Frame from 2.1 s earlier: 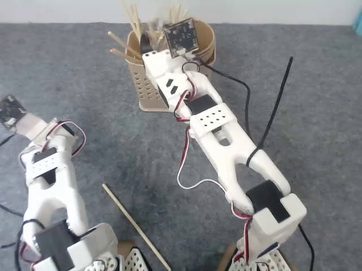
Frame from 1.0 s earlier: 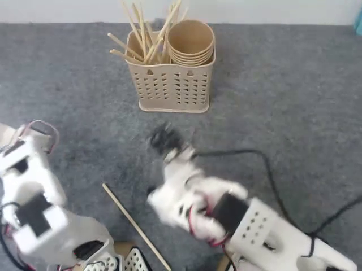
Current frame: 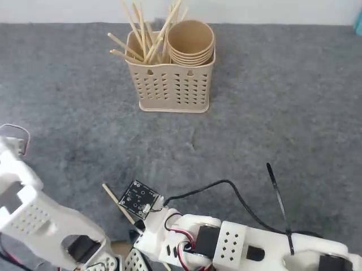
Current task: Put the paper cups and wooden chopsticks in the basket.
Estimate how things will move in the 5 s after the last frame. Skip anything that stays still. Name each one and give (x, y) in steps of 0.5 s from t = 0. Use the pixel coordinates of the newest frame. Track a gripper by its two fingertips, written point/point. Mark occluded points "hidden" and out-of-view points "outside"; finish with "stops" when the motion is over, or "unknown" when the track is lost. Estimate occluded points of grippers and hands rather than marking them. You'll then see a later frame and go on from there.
wooden chopstick: (137, 227) (137, 227) (137, 229) (140, 231) (142, 232) (143, 229) (144, 226) (143, 226) (144, 218) (157, 179) (159, 90)
left gripper: (5, 156)/(8, 152) (1, 160)/(4, 157) outside outside outside outside outside outside outside (6, 158)/(9, 155) (30, 141)/(34, 137)
right gripper: (132, 234)/(141, 224) (141, 238)/(152, 228) (141, 238)/(151, 229) (141, 237)/(149, 231) (142, 235)/(147, 231) (143, 233)/(147, 229) (144, 230)/(149, 226) (143, 230)/(147, 227) (143, 221)/(147, 217) (153, 181)/(158, 178) (157, 91)/(162, 88)

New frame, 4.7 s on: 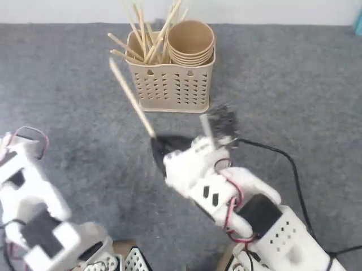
wooden chopstick: (154, 137) (161, 52) (139, 15) (139, 22) (147, 59) stops
left gripper: (18, 150)/(22, 147) (40, 133)/(43, 131) (43, 134)/(46, 131) (48, 132)/(52, 129) (50, 132)/(53, 128) (72, 131)/(76, 128) (97, 135)/(102, 134) (96, 140)/(101, 138) (96, 152)/(100, 151) (92, 169)/(97, 168) (93, 178)/(98, 176)
right gripper: (152, 138)/(157, 135) (159, 52)/(164, 49) (135, 13)/(141, 11) (133, 5)/(142, 4) (141, 3)/(160, 1) (199, 30)/(217, 27) (255, 117)/(275, 120) (273, 156)/(292, 158) (256, 176)/(271, 175) (258, 187)/(268, 187) (258, 187)/(268, 187)

